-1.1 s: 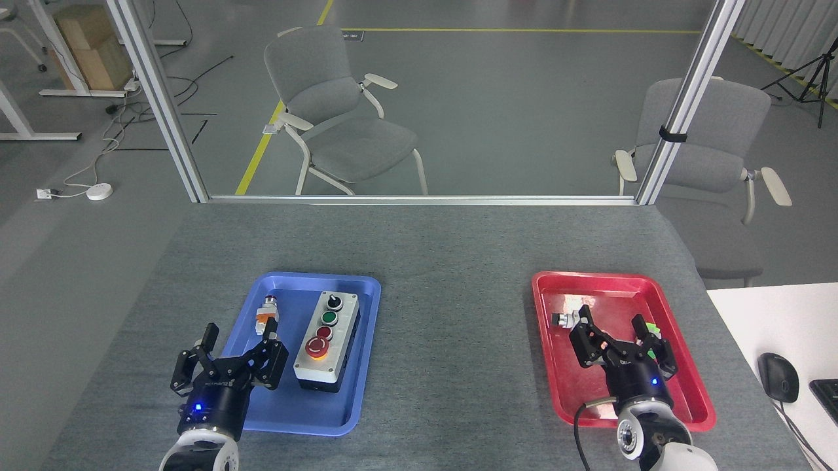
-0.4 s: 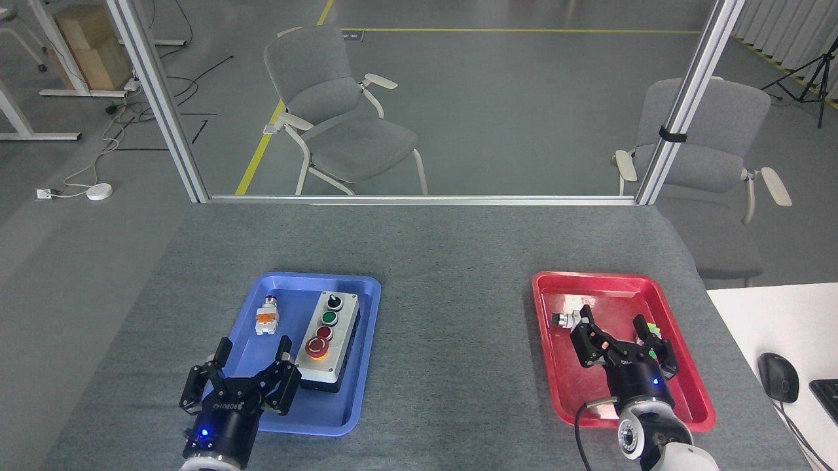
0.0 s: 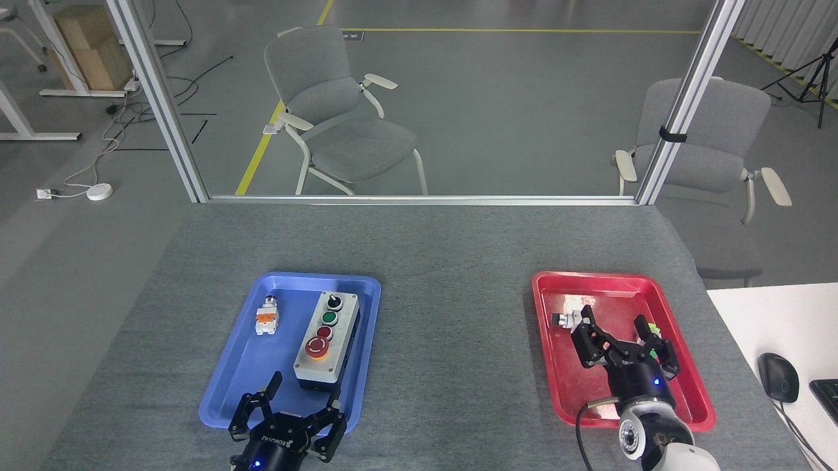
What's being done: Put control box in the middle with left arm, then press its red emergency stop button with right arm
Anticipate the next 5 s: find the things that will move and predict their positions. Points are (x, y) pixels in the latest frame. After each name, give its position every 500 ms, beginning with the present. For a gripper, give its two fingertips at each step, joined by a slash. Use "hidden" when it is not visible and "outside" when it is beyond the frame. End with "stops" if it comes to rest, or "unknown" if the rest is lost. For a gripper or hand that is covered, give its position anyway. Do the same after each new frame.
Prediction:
grey control box with buttons: (327, 340) (327, 340) (327, 340) (334, 336) (342, 290) (436, 325) (462, 355) (463, 363) stops
robot's left gripper: (276, 373)/(330, 382) (291, 375)/(340, 382) (294, 361)/(342, 365) (317, 346)/(342, 348) (335, 303)/(335, 303) (426, 336)/(426, 336) (457, 361)/(457, 361) (433, 356)/(477, 377) (385, 371)/(431, 394) (257, 339)/(308, 346) (223, 313)/(272, 307)
robot's right gripper: (636, 316)/(587, 309) (635, 317)/(587, 309) (634, 317)/(586, 309) (634, 316)/(585, 308) (635, 316)/(587, 308) (636, 316)/(588, 308) (639, 317)/(592, 307) (633, 307)/(607, 300) (599, 275)/(599, 275) (468, 300)/(468, 300) (447, 333)/(447, 333)

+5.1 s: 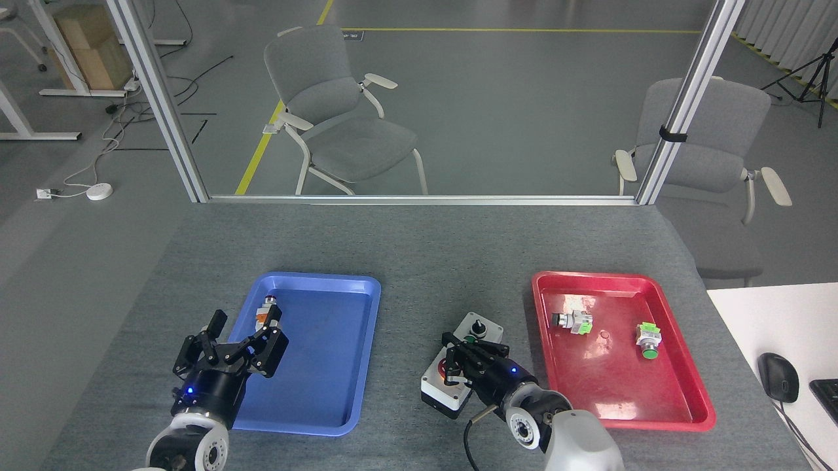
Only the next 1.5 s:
robot's left gripper: (222, 313)/(271, 307) (222, 305)/(271, 298) (221, 314)/(271, 309) (239, 353)/(288, 349)
robot's right gripper: (445, 339)/(445, 339) (444, 350)/(444, 350) (552, 266)/(511, 266) (633, 295)/(587, 288)

